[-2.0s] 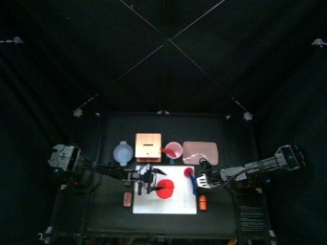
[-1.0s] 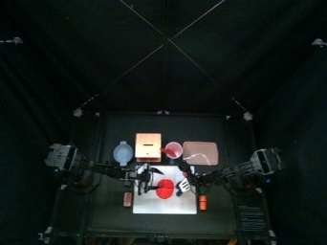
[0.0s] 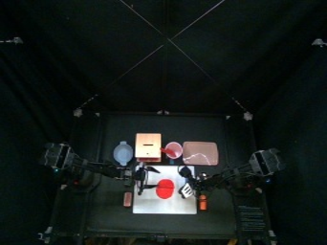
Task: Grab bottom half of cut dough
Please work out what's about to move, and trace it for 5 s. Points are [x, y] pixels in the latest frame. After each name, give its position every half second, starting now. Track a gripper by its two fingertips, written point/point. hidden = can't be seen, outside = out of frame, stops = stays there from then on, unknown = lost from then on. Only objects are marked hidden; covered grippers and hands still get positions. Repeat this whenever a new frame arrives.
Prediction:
robot's left gripper: [159, 173]/[158, 186] [156, 174]/[155, 187] [153, 172]/[152, 185] [153, 172]/[151, 185] [153, 172]/[151, 185] [152, 173]/[150, 186] [152, 172]/[150, 186] [152, 174]/[150, 187] [151, 176]/[149, 189] stops
robot's right gripper: [177, 194]/[182, 189] [178, 189]/[179, 180] [183, 186]/[184, 178] [184, 184]/[186, 176] [184, 185]/[188, 179] [180, 188]/[185, 183] [176, 190]/[182, 187] [169, 191]/[177, 191] [166, 192]/[174, 192] [163, 193]/[171, 193] [164, 193]/[171, 193]

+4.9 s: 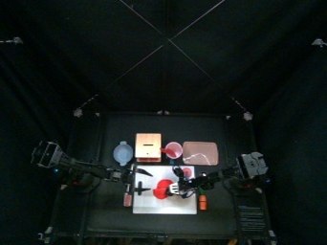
red dough half: [162, 194] [161, 194] [161, 194] [162, 193] [162, 193] [162, 193] [160, 193] [158, 193] [158, 193] [158, 192] [169, 189]
robot's right gripper: [164, 193]/[171, 193] [165, 193]/[169, 193] [164, 193]/[168, 192] [165, 190]/[168, 188] [168, 188]/[173, 186] [165, 192]/[172, 189] [162, 193]/[169, 190] [161, 193]/[167, 190] [162, 192]/[166, 191] [162, 192]/[165, 190] [162, 186]/[165, 184]

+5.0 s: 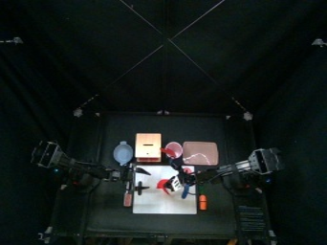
red dough half: [169, 189] [171, 207] stops
robot's right gripper: [162, 186]/[165, 184] [171, 183]/[174, 179] [172, 197]/[177, 190] [174, 206]/[178, 197] [179, 213]/[182, 201] [171, 212]/[174, 200] [170, 211]/[173, 199] [169, 212]/[172, 200] stops

